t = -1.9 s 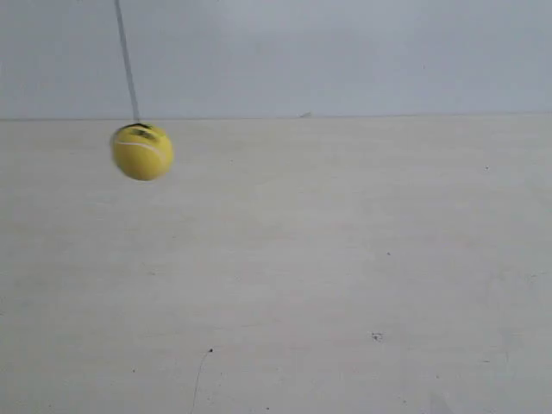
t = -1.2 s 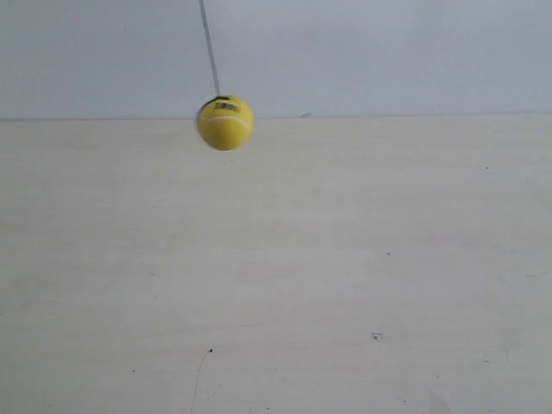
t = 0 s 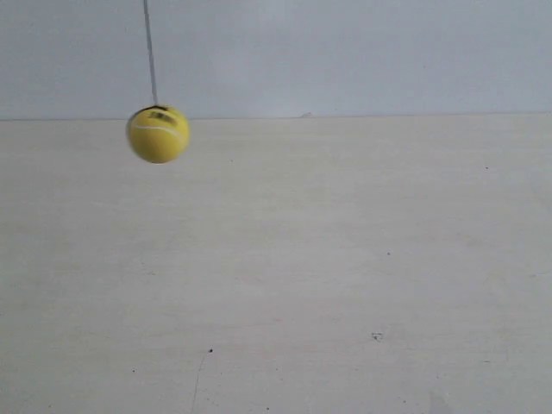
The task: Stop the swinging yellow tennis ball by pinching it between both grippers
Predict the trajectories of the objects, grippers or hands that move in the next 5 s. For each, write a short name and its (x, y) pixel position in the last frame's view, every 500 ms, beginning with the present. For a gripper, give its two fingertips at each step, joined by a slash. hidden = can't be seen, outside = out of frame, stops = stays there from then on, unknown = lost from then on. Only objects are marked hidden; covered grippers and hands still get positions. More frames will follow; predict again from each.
yellow tennis ball: (158, 134) (153, 141) (309, 100) (263, 116) (217, 131) (171, 147) (196, 125) (169, 125) (191, 141) (179, 146) (195, 106)
robot's left gripper: outside outside outside (58, 99)/(62, 101) (82, 111)/(85, 114) (97, 113)/(100, 116) (125, 142)/(127, 145) (139, 129)/(141, 132) (143, 116)/(144, 119) (154, 125)/(155, 128) (158, 122)/(159, 125)
robot's right gripper: outside outside (519, 59)/(519, 59) (449, 105)/(449, 105) (408, 106)/(408, 106) (373, 105)/(373, 105) (339, 121)/(339, 121) (327, 118)/(327, 118) (321, 105)/(321, 105) (278, 121)/(278, 121) (271, 116)/(271, 116)

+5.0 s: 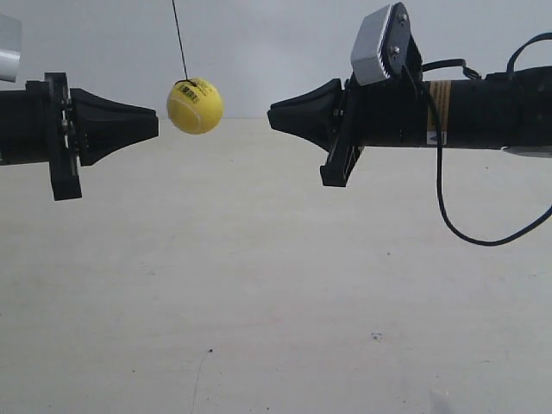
yellow tennis ball: (195, 106) (214, 115) (215, 126) (214, 119) (209, 129) (208, 128) (207, 127) (206, 126) (199, 140) (195, 148) (199, 145)
robot's left gripper: (158, 122)/(159, 125) (165, 124)/(166, 127) (172, 121)/(173, 123) (180, 132)/(181, 135) (180, 129)/(181, 132) (180, 127)/(181, 129) (180, 127)/(181, 130) stops
robot's right gripper: (271, 116)/(271, 116) (268, 117)/(268, 117) (258, 126)/(258, 126) (254, 124)/(254, 124) (252, 114)/(252, 114) (230, 121)/(230, 121) (232, 123)/(232, 123) (238, 124)/(238, 124) (249, 115)/(249, 115) (247, 137)/(247, 137) (231, 133)/(231, 133)

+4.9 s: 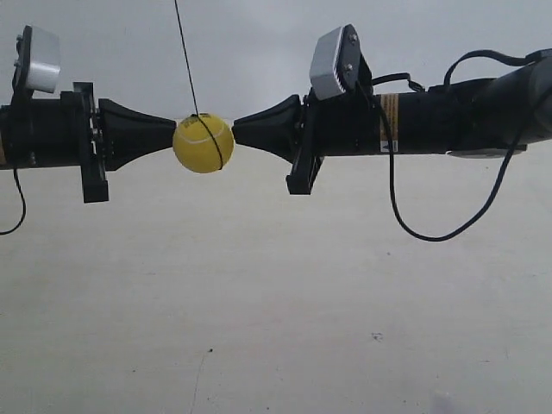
yellow tennis ball: (204, 143) (180, 153) (187, 152) (192, 151) (193, 151) (193, 150) (184, 134) (178, 138) (169, 126) (177, 159) (169, 138)
robot's left gripper: (178, 131)/(179, 134) (179, 131)/(180, 134) (179, 131)/(180, 133) (179, 132)/(180, 135) (179, 132)/(180, 135) (179, 133)/(180, 135) (133, 124)/(135, 127) (104, 121)/(105, 124) (107, 136)/(108, 138) (94, 99)/(95, 101) outside
robot's right gripper: (236, 130)/(236, 130) (221, 138)/(221, 138) (222, 139)/(222, 139) (223, 139)/(223, 139) (223, 139)/(223, 139) (224, 140)/(224, 140) (264, 125)/(264, 125) (315, 102)/(315, 102) (282, 126)/(282, 126) (291, 102)/(291, 102) outside

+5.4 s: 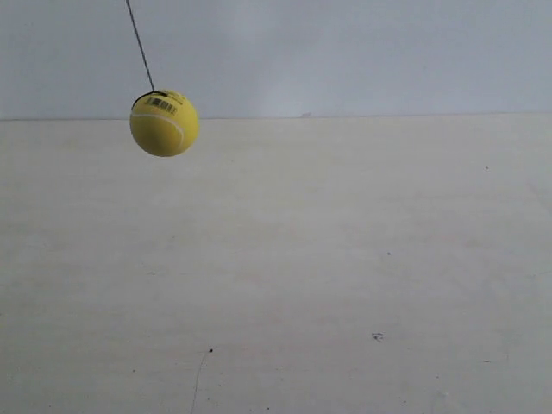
yellow tennis ball: (164, 123) (63, 93) (98, 74) (143, 107) (151, 71) (157, 29) (172, 56) (153, 81) (166, 71) (159, 77) (194, 123)

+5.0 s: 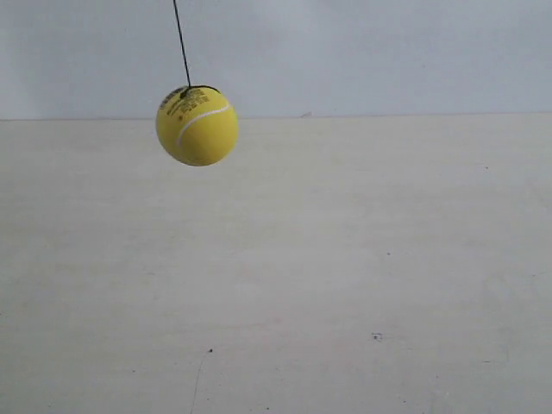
yellow tennis ball: (197, 126) (193, 111) (168, 134) (184, 164) (192, 167) (201, 171) (198, 171) (187, 168) (189, 169) (199, 171) (210, 173)
robot's left gripper: outside (19, 146)/(22, 149) (76, 142)/(79, 146) (81, 118)/(83, 122) (112, 142)/(113, 146) (120, 157)/(121, 160) (143, 186)/(143, 190) (148, 186)/(148, 190) (148, 187)/(148, 190) (169, 192)/(169, 196) (169, 189)/(169, 193)
robot's right gripper: outside (510, 119)/(510, 119) (426, 112)/(426, 112) (358, 111)/(358, 111) (342, 120)/(342, 120) (329, 132)/(329, 132) (301, 160)/(301, 160) (253, 181)/(253, 181) (253, 174)/(253, 174) stops

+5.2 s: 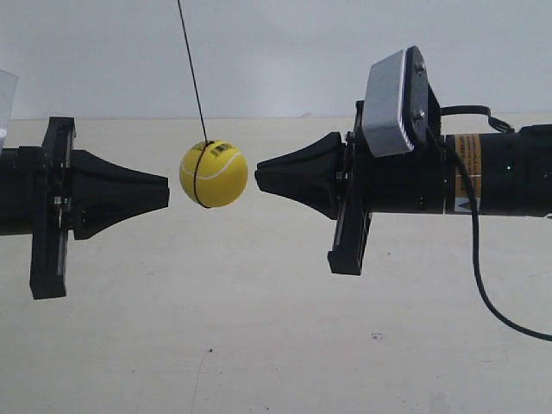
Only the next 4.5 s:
yellow tennis ball: (214, 173) (214, 194) (208, 185) (210, 173) (210, 177) (210, 191) (210, 180) (211, 182) (211, 177) (173, 215)
robot's left gripper: (169, 189)/(169, 193) (168, 185)/(169, 189) (169, 181)/(169, 185) (177, 188)/(178, 193) (178, 189)/(179, 194) (178, 189)/(179, 194) (178, 189)/(179, 194) (178, 189)/(179, 194) (177, 185)/(178, 189) (158, 166)/(159, 169)
robot's right gripper: (256, 175)/(256, 175) (257, 175)/(257, 175) (257, 172)/(257, 172) (251, 179)/(251, 179) (246, 176)/(246, 176) (246, 176)/(246, 176) (246, 176)/(246, 176) (246, 176)/(246, 176) (250, 175)/(250, 175) (280, 159)/(280, 159)

